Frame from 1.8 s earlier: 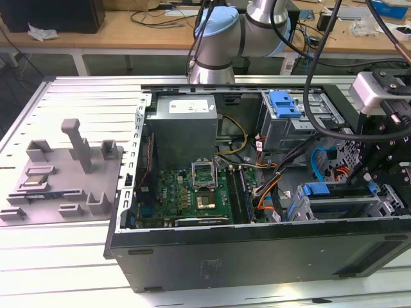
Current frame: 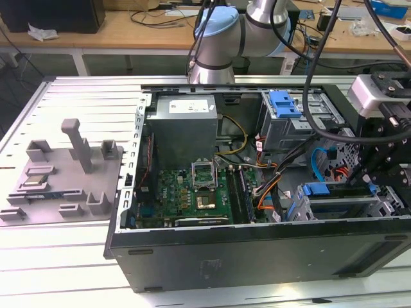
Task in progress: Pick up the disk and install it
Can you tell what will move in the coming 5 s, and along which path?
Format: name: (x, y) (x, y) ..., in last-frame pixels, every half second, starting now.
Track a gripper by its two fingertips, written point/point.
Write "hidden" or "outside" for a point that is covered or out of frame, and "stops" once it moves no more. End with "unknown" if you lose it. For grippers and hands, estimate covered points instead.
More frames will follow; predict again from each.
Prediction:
gripper: (356, 180)/(358, 184) (355, 181)/(357, 184) (355, 181)/(357, 185) (355, 181)/(356, 185) (355, 182)/(356, 185) (355, 182)/(356, 185) (355, 182)/(356, 185) (354, 182)/(356, 185) (354, 182)/(356, 185) (352, 180)/(355, 187) (350, 175)/(358, 192)

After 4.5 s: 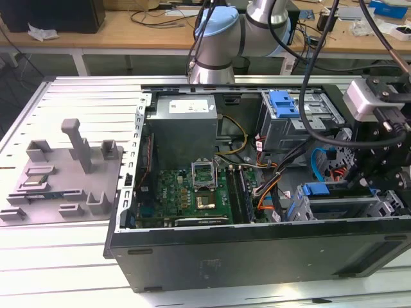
gripper: (352, 180)/(355, 187) (350, 175)/(358, 192) (356, 164)/(366, 185) (364, 150)/(376, 172) (364, 146)/(376, 167) (362, 140)/(374, 161) (361, 140)/(373, 161) (361, 139)/(373, 160) (361, 139)/(373, 160) (360, 138)/(372, 159) (358, 136)/(370, 155)

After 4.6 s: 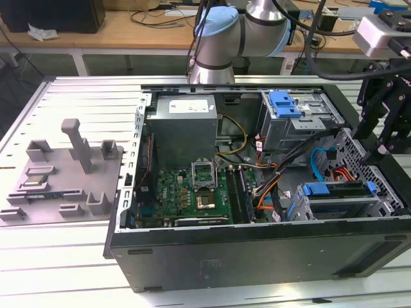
gripper: (360, 138)/(372, 158) (357, 135)/(369, 154) (355, 136)/(368, 154) (353, 135)/(366, 152) (351, 134)/(364, 150) (349, 135)/(363, 150) (345, 135)/(359, 149) (338, 136)/(351, 148) (332, 136)/(346, 147) (332, 137)/(342, 145) (330, 137)/(341, 145)

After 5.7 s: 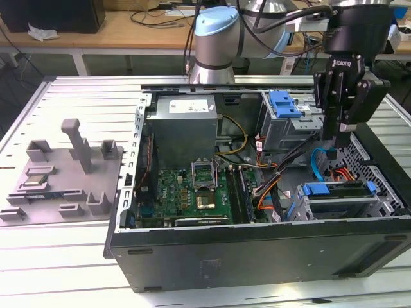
gripper: (329, 140)/(340, 147) (329, 143)/(340, 150) (328, 144)/(339, 151) (329, 147)/(337, 152) (329, 148)/(336, 153) (330, 149)/(337, 154) (330, 151)/(338, 156) (330, 152)/(338, 157) stops

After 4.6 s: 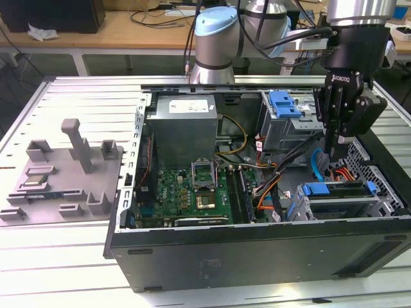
gripper: (331, 153)/(339, 158) (332, 154)/(337, 157) (332, 154)/(337, 157) (333, 155)/(336, 157) (334, 155)/(336, 157) (334, 156)/(336, 157) (335, 159)/(338, 161) (336, 161)/(338, 163) (337, 162)/(339, 164) stops

